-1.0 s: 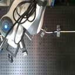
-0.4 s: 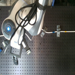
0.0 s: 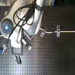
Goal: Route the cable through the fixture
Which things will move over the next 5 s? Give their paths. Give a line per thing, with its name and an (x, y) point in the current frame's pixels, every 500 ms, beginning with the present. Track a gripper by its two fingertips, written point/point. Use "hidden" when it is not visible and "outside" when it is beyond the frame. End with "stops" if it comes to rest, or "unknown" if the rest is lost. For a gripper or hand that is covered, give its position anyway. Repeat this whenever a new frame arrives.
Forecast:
robot's right gripper: (23, 33)/(23, 32) (21, 32)/(21, 31) (18, 32)/(18, 32) (17, 33)/(16, 32) (17, 34)/(16, 33) (17, 34)/(17, 33) (16, 34)/(16, 33) (16, 34)/(16, 33) (16, 35)/(15, 35) (16, 37)/(15, 36) (16, 36)/(15, 35)

